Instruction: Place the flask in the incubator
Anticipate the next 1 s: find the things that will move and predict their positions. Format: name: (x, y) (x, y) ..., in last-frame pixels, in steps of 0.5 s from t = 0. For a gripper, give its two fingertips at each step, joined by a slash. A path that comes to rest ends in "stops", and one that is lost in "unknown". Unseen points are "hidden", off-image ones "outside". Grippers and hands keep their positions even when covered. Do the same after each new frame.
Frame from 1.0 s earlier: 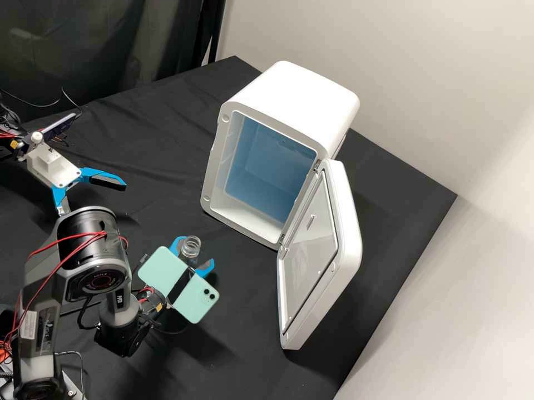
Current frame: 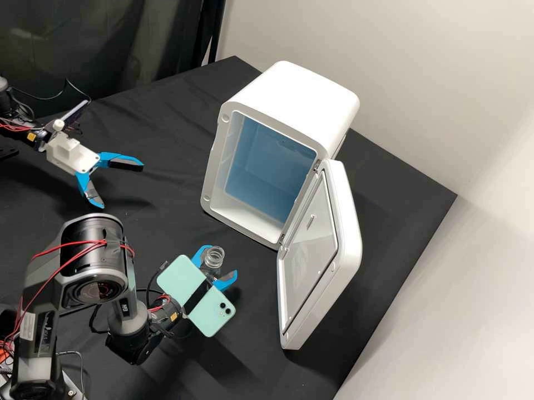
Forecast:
clear glass flask: (212, 263) (212, 263) (233, 256)
robot's left gripper: (101, 200)/(137, 162) (120, 186)/(147, 147) (120, 186)/(147, 148)
robot's right gripper: (223, 281) (225, 279) (264, 260)

